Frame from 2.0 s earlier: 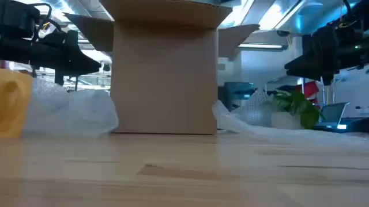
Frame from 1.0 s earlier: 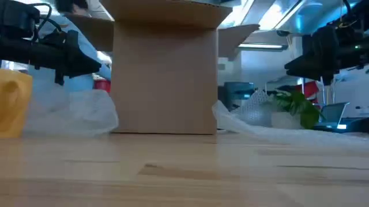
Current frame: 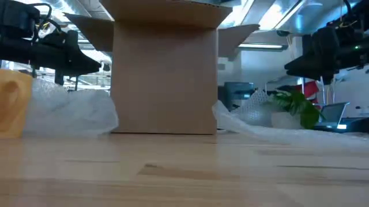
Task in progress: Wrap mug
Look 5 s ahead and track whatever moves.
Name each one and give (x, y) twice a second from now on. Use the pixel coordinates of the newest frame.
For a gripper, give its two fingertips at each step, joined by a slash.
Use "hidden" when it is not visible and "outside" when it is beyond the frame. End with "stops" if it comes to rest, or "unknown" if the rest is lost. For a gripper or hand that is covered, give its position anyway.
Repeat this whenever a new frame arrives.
right gripper: (285, 66)/(287, 73) (284, 65)/(287, 72) (285, 61)/(288, 67) (289, 52)/(291, 58) (292, 44)/(294, 49) (294, 44)/(297, 47) (283, 40)/(286, 43) outside (300, 67)/(304, 84) (295, 93)/(299, 103) (296, 129)/(303, 131)

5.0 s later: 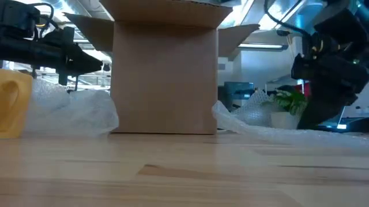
bubble wrap sheet: (294, 125) (294, 128) (259, 121) (175, 114) (126, 111) (135, 106) (170, 143) (173, 144) stops
left gripper: (103, 63)/(100, 69) (103, 62)/(101, 68) (103, 62)/(101, 68) (103, 58)/(102, 65) (103, 55)/(103, 62) (103, 52)/(103, 60) (92, 69)/(92, 76) (93, 53)/(93, 60) (87, 56)/(88, 63) (78, 54)/(81, 62) (68, 43)/(72, 51)
right gripper: (296, 129)/(303, 131) (300, 124)/(308, 126) (219, 106)/(228, 109) (148, 87)/(157, 93) (107, 74)/(119, 83) (114, 53)/(125, 67) (138, 70)/(148, 81) (157, 70)/(165, 76) (163, 77)/(172, 85) (198, 69)/(205, 78) (216, 74)/(223, 83)

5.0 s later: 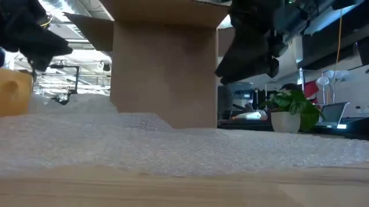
yellow mug: (6, 103) (6, 103) (6, 103) (6, 103) (6, 103) (8, 101) (9, 99) (7, 100) (1, 96) (5, 98) (16, 76)
left gripper: (68, 43)/(72, 51) (62, 39)/(42, 46) (34, 31)/(16, 47) (13, 62)/(3, 70) (7, 82)/(0, 85) (7, 83)/(0, 86) (8, 82)/(0, 85) (6, 83)/(0, 85) (1, 80)/(0, 83) (9, 84)/(2, 86) (23, 63)/(12, 66)
right gripper: (216, 74)/(223, 83) (215, 72)/(222, 82) (218, 70)/(224, 80) (219, 68)/(225, 79) (219, 68)/(225, 78) (217, 64)/(224, 76) stops

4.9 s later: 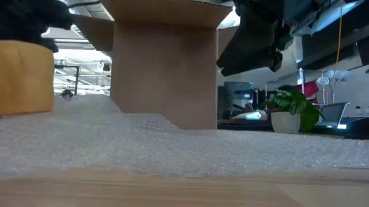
yellow mug: (17, 78) (12, 67) (33, 52) (112, 62) (149, 80) (171, 96) (181, 95) (183, 103) stops
open cardboard box: (164, 68) (164, 68) (164, 68) (164, 68) (166, 68) (174, 67) (176, 68) (175, 69) (170, 67) stops
left gripper: (23, 66)/(13, 69) (21, 53)/(10, 55) (42, 36)/(30, 37) (116, 41)/(104, 42) (150, 60)/(139, 62) (171, 79)/(160, 80) (179, 79)/(167, 80) (181, 86)/(167, 86) (192, 38)/(164, 36) (178, 39)/(143, 38) (128, 55)/(90, 54)
right gripper: (217, 64)/(223, 75) (220, 68)/(226, 79) (236, 85)/(240, 92) (270, 75)/(275, 84) (323, 81)/(329, 87) (326, 90)/(331, 96) (324, 82)/(330, 88) (323, 79)/(329, 86) (333, 72)/(339, 79) outside outside

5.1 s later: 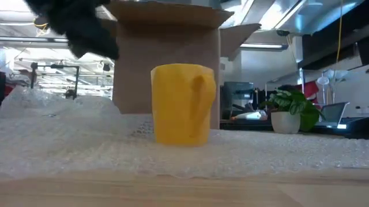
yellow mug: (183, 104) (183, 104) (183, 104) (183, 104) (183, 104) (183, 104) (183, 104) (182, 104) (191, 103) (216, 101) (240, 100)
bubble wrap sheet: (173, 146) (173, 146) (173, 146) (174, 146) (178, 141) (164, 131) (147, 126) (146, 126) (151, 129) (170, 136) (188, 143)
left gripper: (116, 59)/(78, 57) (107, 62)/(65, 65) (98, 64)/(53, 73) (101, 60)/(55, 72) (102, 58)/(56, 71) (102, 56)/(56, 70) (99, 52)/(55, 67) (94, 48)/(51, 66) (87, 42)/(45, 64) (80, 38)/(40, 63) (74, 34)/(34, 62)
right gripper: outside outside outside (345, 126)/(347, 134) (343, 102)/(346, 112) (271, 34)/(275, 45) (203, 21)/(208, 30) (181, 35)/(188, 42) (182, 55)/(191, 58) (200, 65)/(210, 67) (219, 74)/(229, 76)

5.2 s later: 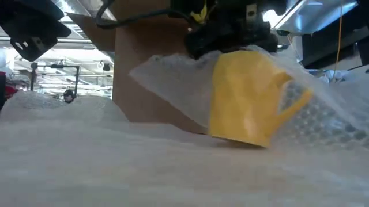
bubble wrap sheet: (195, 145) (195, 145) (196, 142) (204, 135) (205, 132) (206, 131) stops
open cardboard box: (167, 68) (167, 68) (167, 68) (167, 68) (167, 68) (173, 69) (183, 71) (184, 70) (185, 74) (185, 78) (186, 77)
left gripper: (71, 32)/(31, 61) (71, 32)/(31, 61) (71, 32)/(31, 61) (75, 35)/(34, 62) (122, 68)/(103, 80) (160, 81)/(157, 90) (172, 85)/(163, 96) (145, 77)/(116, 92) (169, 96)/(167, 105) (168, 105)/(163, 113) (180, 92)/(177, 101)
right gripper: (226, 78)/(236, 79) (226, 81)/(236, 82) (229, 66)/(240, 68) (234, 62)/(244, 63) (234, 60)/(244, 61) (234, 58)/(244, 59) (234, 58)/(244, 59) (234, 58)/(244, 59) (234, 58)/(244, 59) (234, 58)/(244, 59) (229, 46)/(241, 47)

